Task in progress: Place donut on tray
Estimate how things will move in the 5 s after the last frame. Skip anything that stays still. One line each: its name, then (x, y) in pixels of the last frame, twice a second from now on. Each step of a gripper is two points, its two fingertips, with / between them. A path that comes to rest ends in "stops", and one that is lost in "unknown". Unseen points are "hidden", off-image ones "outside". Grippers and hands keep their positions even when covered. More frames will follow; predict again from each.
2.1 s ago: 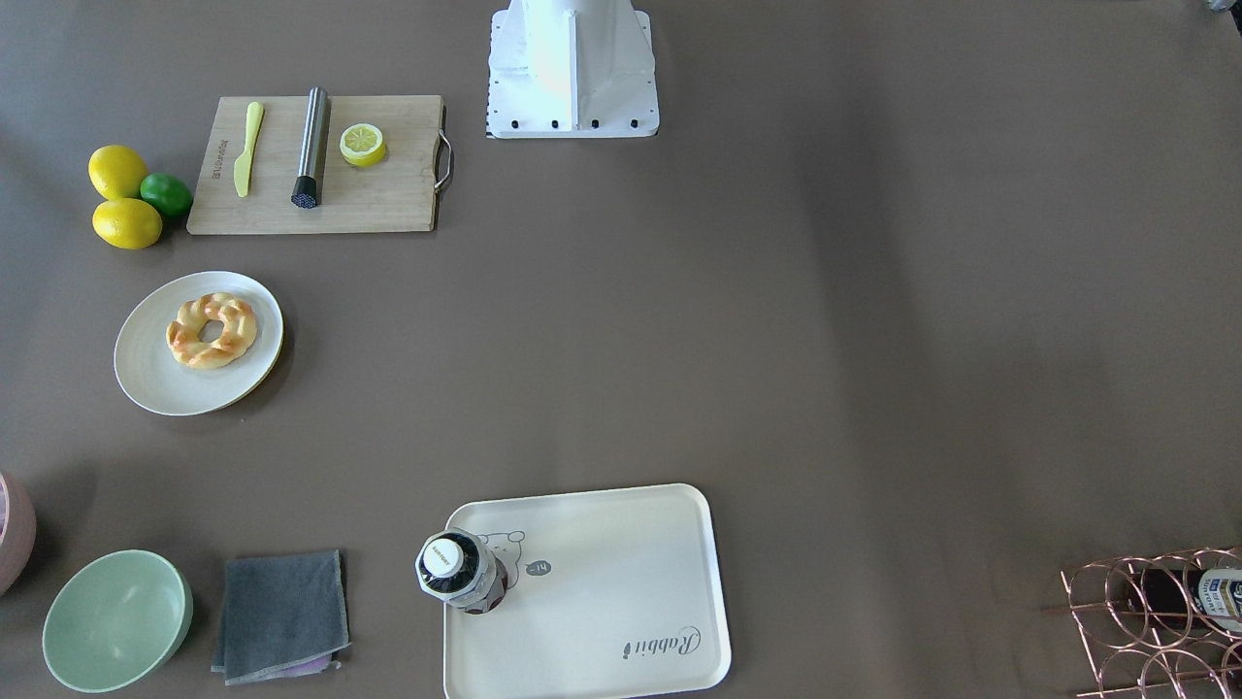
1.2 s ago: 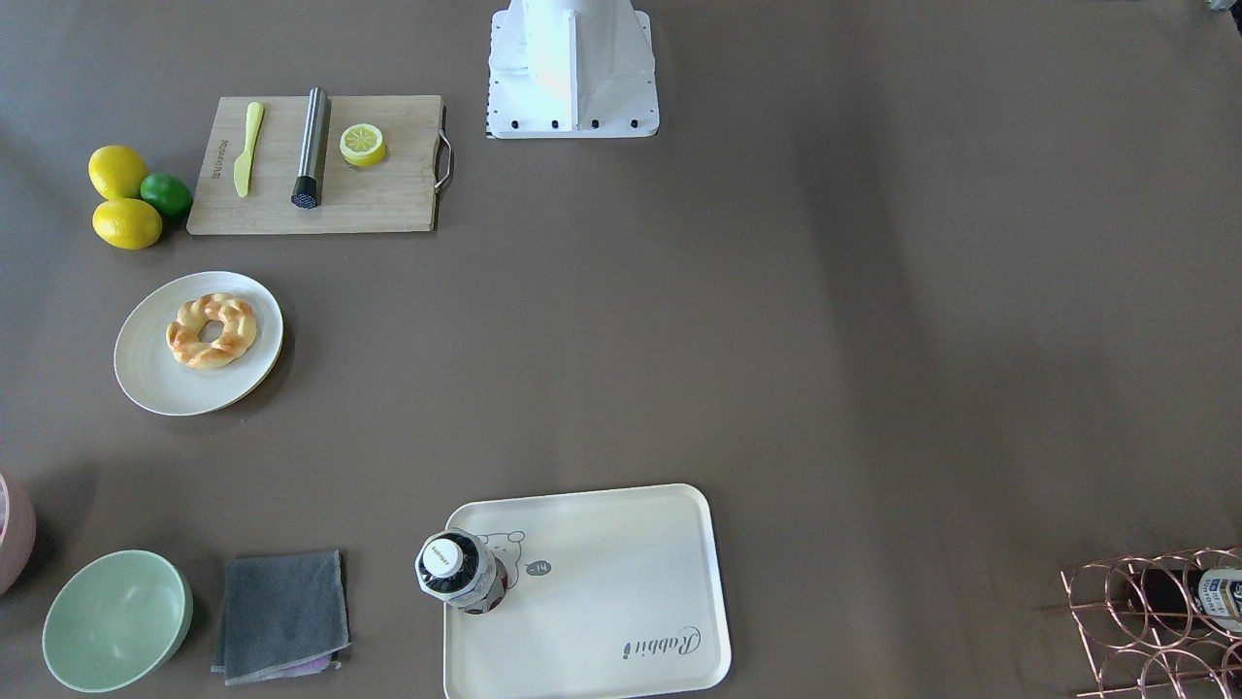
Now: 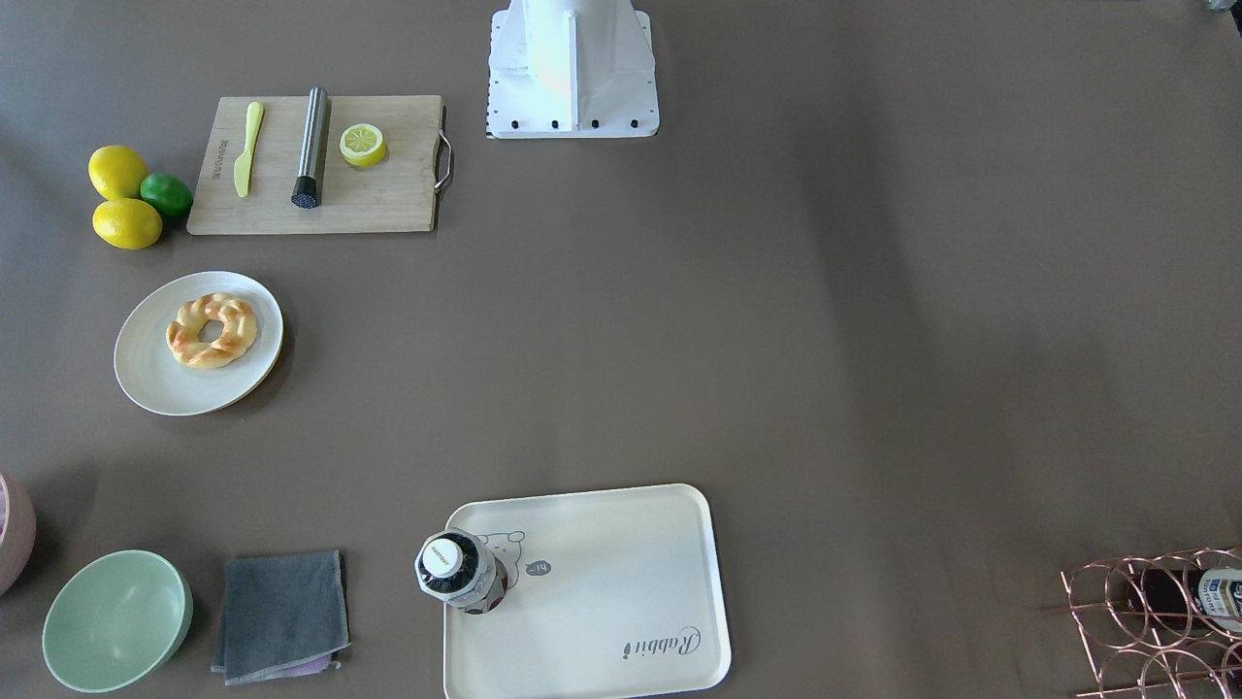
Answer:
white round plate: (198, 344) (198, 344) (198, 344) (198, 344) (198, 344) (208, 340) (262, 322) (316, 303) (380, 284) (478, 263) (553, 235)
golden twisted donut: (212, 330) (212, 330) (212, 330) (212, 330) (212, 330) (221, 327) (275, 308) (329, 290) (393, 271) (488, 250) (561, 223)
robot's left gripper: outside outside outside outside outside outside outside outside/(1234, 166) (1113, 208)/(1052, 197) (892, 205)/(835, 198) (804, 206)/(745, 203)
robot's right gripper: outside outside (55, 301)/outside (136, 330)/(71, 340) (154, 335)/(91, 345) (157, 343)/(118, 348) (155, 342)/(152, 342) (211, 313)/(209, 313) (301, 277)/(299, 277) (419, 258)/(416, 258) (478, 219)/(475, 219)

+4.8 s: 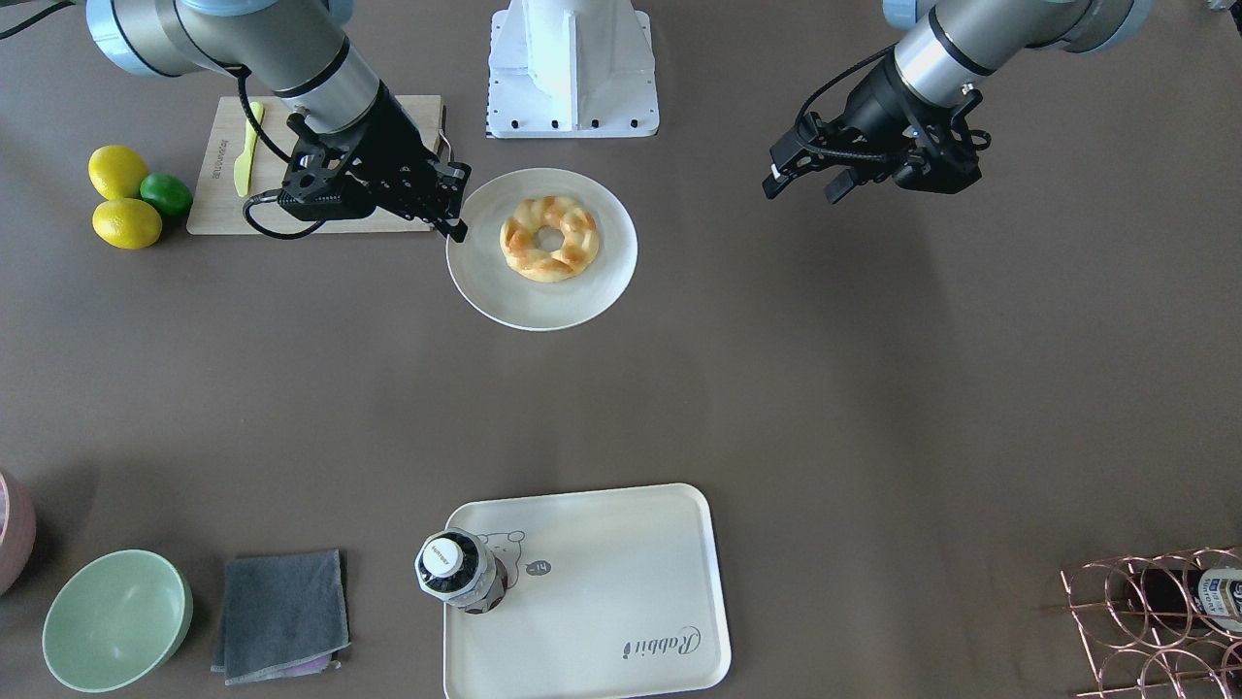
white round plate: (541, 249) (575, 211) (596, 193) (612, 184) (614, 185) (614, 189) (622, 240) (636, 317) (645, 402) (640, 509) (635, 582)
golden twisted donut: (549, 237) (581, 199) (601, 182) (616, 174) (619, 176) (619, 179) (625, 230) (635, 308) (641, 392) (636, 498) (630, 570)
robot's left gripper: (824, 201)/(767, 196) (765, 215)/(706, 213) (739, 210)/(680, 207) (725, 203)/(671, 200) (719, 197)/(669, 193) (703, 198)/(679, 196) (689, 195)/(687, 195) (696, 226)/(694, 226) (729, 390)/(726, 391) (727, 500)/(725, 501) (693, 532)/(691, 534)
robot's right gripper: (461, 238)/(459, 238) (500, 191)/(497, 192) (520, 179)/(517, 179) (536, 170)/(533, 170) (535, 172)/(532, 172) (533, 176)/(530, 176) (533, 176)/(530, 176) (515, 189)/(466, 187) (411, 224)/(340, 218) (254, 253)/(176, 252) (147, 249)/(66, 253)

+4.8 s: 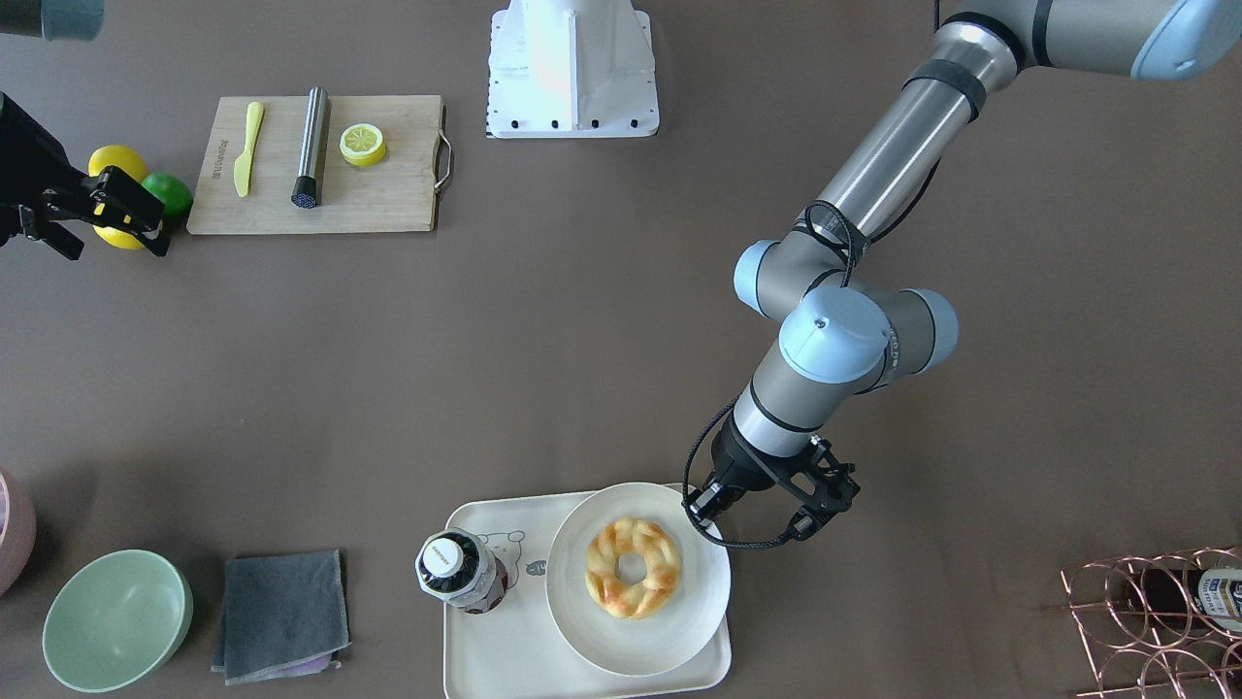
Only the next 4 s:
golden twisted donut: (633, 567) (626, 575) (620, 583) stops
robot's left gripper: (701, 523)/(699, 525) (687, 540)/(684, 542) (738, 498)/(693, 523) (1011, 374)/(938, 377) outside/(1186, 275) outside outside outside outside
robot's right gripper: (168, 250)/(88, 254) (137, 250)/(56, 253) (128, 257)/(47, 261) (52, 270)/outside outside outside outside outside outside

